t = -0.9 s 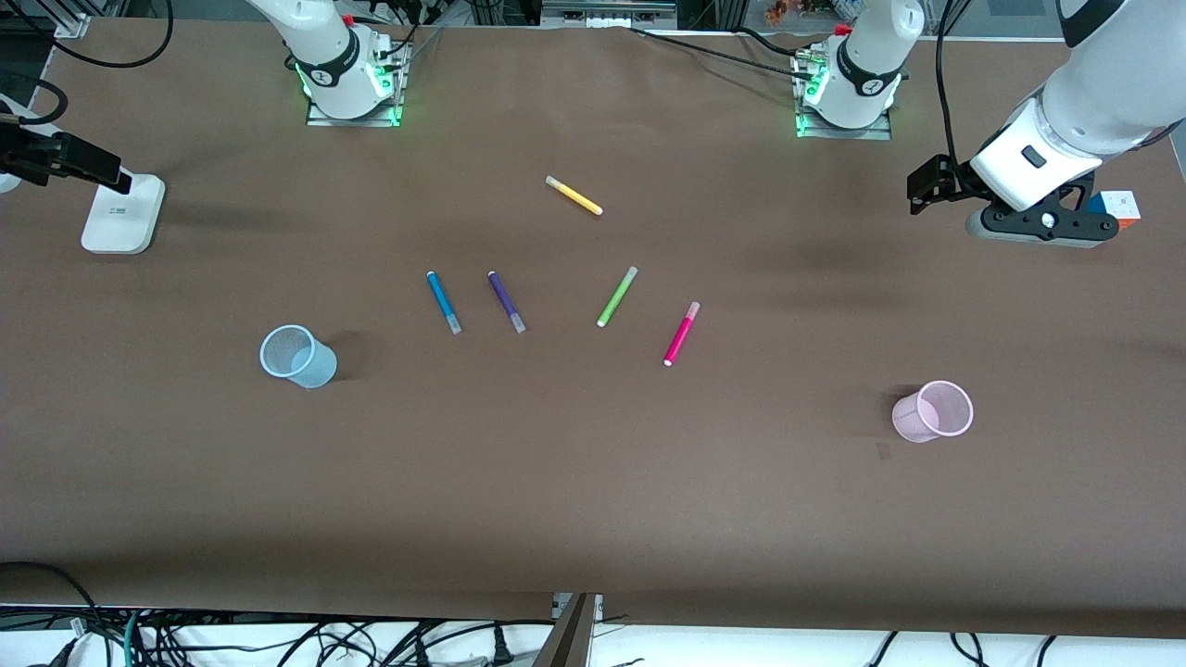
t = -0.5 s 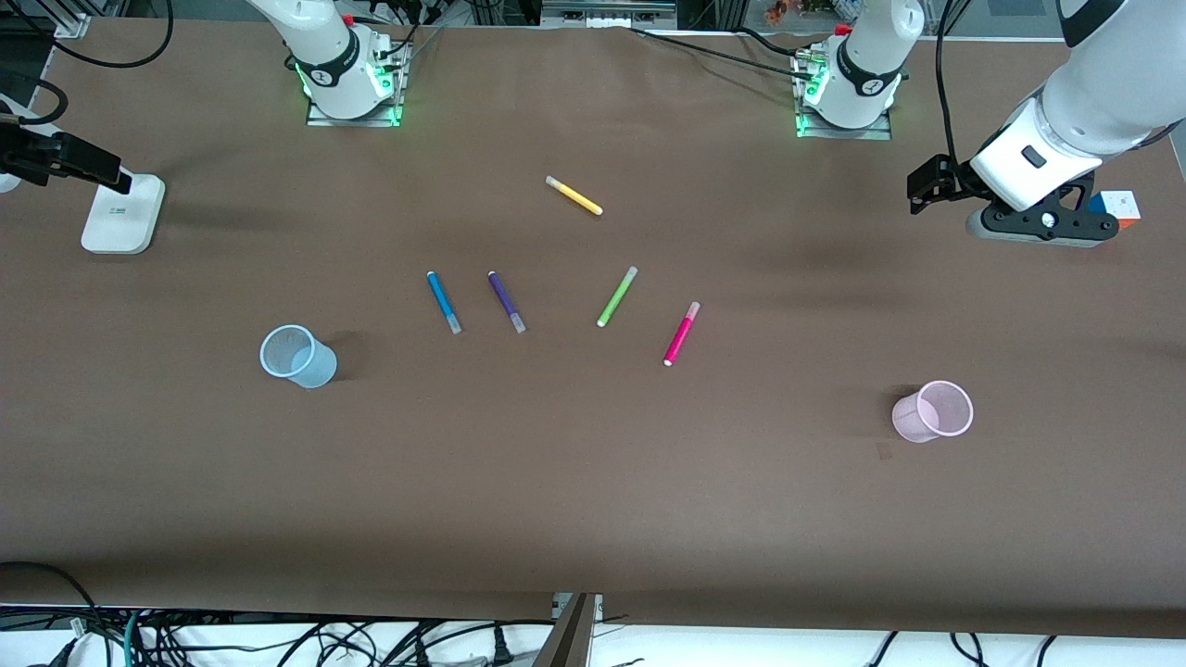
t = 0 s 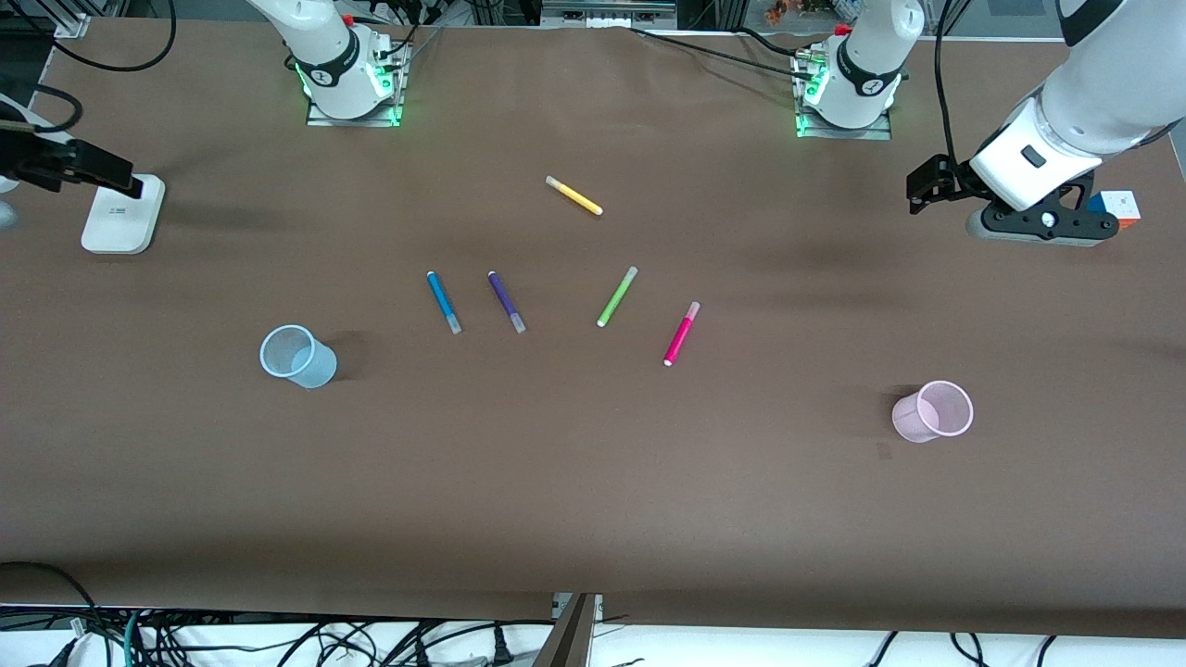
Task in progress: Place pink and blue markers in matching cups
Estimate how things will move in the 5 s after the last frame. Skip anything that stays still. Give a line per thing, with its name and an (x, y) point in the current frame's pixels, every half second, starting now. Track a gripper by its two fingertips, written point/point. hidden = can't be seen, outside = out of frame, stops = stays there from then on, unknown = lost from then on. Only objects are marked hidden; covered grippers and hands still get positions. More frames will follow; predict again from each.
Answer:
blue marker: (443, 302) (443, 302) (443, 302) (443, 302) (443, 302) (443, 302) hidden hidden hidden hidden (293, 335)
pink marker: (680, 333) (680, 333) (680, 333) (680, 333) (680, 333) (688, 333) (721, 332) (745, 332) hidden hidden (978, 393)
robot's left gripper: (914, 207)/(985, 213) (841, 232)/(907, 245) (740, 269)/(794, 294) (699, 291)/(738, 323) (684, 300)/(720, 330) (683, 307)/(704, 326) (696, 314)/(703, 320) (793, 307)/(801, 314) (942, 331)/(949, 341) (1014, 357)/(1021, 366) (995, 373)/(1001, 383)
robot's right gripper: (61, 184)/(136, 191) (161, 230)/(230, 228) (286, 298)/(347, 287) (355, 331)/(408, 317) (395, 337)/(443, 323) (417, 332)/(463, 317) (430, 331)/(465, 319) (445, 328)/(454, 325) (430, 342)/(438, 338) (361, 336)/(368, 330) (312, 343)/(317, 334)

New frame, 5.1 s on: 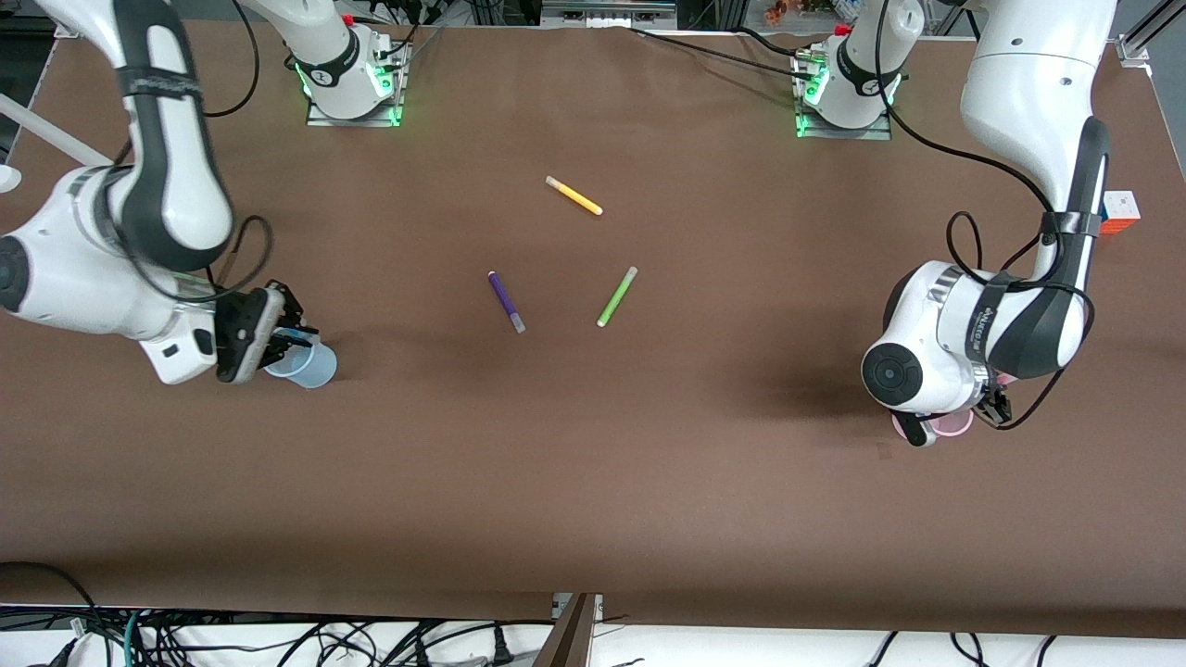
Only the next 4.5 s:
pink marker: (978, 393) (972, 397) (950, 408) stops
robot's left gripper: (994, 378)/(1000, 388) (994, 380)/(1000, 390) (983, 370)/(1007, 406) (962, 365)/(999, 414) (903, 348)/(957, 382) (919, 344)/(985, 366) (995, 336)/(1077, 351) (983, 283)/(1057, 291) (970, 237)/(1041, 243) (975, 252)/(1048, 259)
robot's right gripper: (308, 343)/(312, 333) (301, 341)/(303, 331) (305, 340)/(306, 330) (300, 350)/(301, 340) (301, 362)/(303, 343) (268, 387)/(281, 332) (226, 376)/(253, 339) (229, 338)/(284, 324) (186, 263)/(251, 257) (109, 213)/(185, 208)

